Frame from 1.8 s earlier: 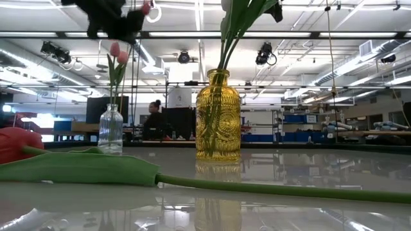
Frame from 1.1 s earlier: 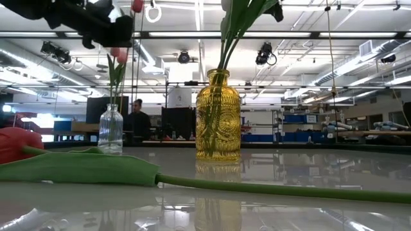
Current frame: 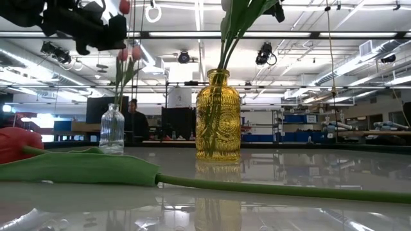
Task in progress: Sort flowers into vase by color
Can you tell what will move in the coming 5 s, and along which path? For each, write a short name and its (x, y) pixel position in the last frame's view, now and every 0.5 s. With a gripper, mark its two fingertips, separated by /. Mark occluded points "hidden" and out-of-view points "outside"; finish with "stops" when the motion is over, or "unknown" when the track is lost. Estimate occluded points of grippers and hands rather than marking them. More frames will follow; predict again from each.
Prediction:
red tulip: (121, 53) (121, 56) (121, 57) (121, 60) (121, 70) (121, 83) (121, 90) stops
robot's left gripper: (126, 46)/(126, 46) (125, 43)/(126, 43) (123, 49)/(123, 49) (124, 51)/(125, 51) (121, 65)/(124, 64) (111, 70)/(121, 66) (106, 64)/(116, 56) (113, 71)/(124, 63) (122, 72)/(140, 63) (113, 73)/(131, 50) (117, 130)/(106, 116)
robot's right gripper: (242, 1)/(247, 14) (242, 2)/(247, 15) (243, 4)/(248, 16) (242, 3)/(248, 15) (242, 1)/(247, 14) outside/(245, 10) (244, 10)/(253, 22) (266, 35)/(276, 42) (277, 44)/(285, 49) (275, 39)/(280, 47) (279, 36)/(284, 44)

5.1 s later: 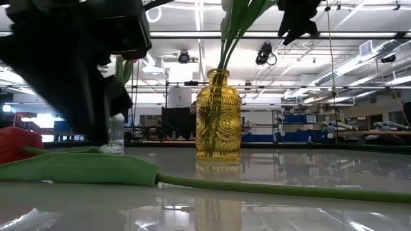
red tulip: (125, 169) (102, 159) (79, 149) (66, 149) (67, 155) (67, 155) (74, 143) (86, 123) (98, 103) (105, 77) (112, 51)
robot's left gripper: (103, 142)/(86, 130) (22, 184)/(5, 183) outside (81, 120)/(66, 123) (86, 108)/(104, 101) (52, 140)/(88, 135) (50, 164)/(80, 162) (72, 161)/(73, 161) (116, 96)/(116, 95) (118, 44)/(119, 44) (112, 41)/(113, 41)
robot's right gripper: (279, 36)/(284, 45) (275, 34)/(280, 43) (271, 32)/(277, 41) (264, 27)/(271, 37) (265, 28)/(273, 39) (267, 29)/(273, 39) (271, 31)/(276, 41) (270, 31)/(276, 41) (271, 31)/(276, 41) (270, 31)/(277, 41) (263, 27)/(269, 38)

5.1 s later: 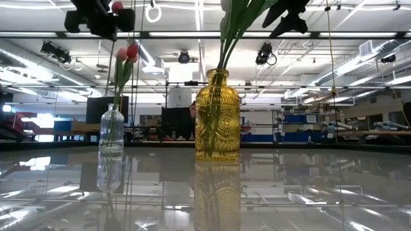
red tulip: (113, 46) (120, 62) (125, 67) (121, 80) (118, 86) stops
robot's left gripper: (115, 40)/(116, 40) (125, 50)/(126, 49) (129, 55)/(130, 55) (116, 65)/(124, 65) (121, 49)/(130, 45) outside (150, 9)/(150, 9) (126, 37)/(126, 36) (115, 40)/(115, 40) (109, 52)/(109, 52) (108, 66)/(108, 66)
robot's right gripper: (263, 27)/(270, 38) (266, 28)/(272, 39) (269, 30)/(276, 41) (269, 32)/(276, 42) outside/(276, 9) outside outside outside (317, 15)/(316, 15) (320, 51)/(320, 51) (324, 46)/(324, 46)

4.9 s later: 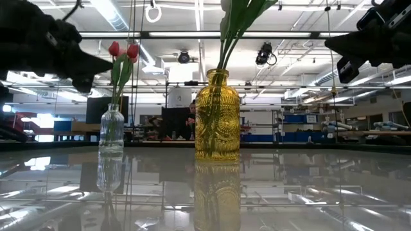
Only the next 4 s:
robot's left gripper: (112, 63)/(112, 63) (109, 76)/(109, 76) (107, 62)/(107, 62) (107, 66)/(106, 65) stops
robot's right gripper: (324, 47)/(324, 47) (324, 64)/(323, 66) (329, 47)/(329, 48) (328, 51)/(326, 53) stops

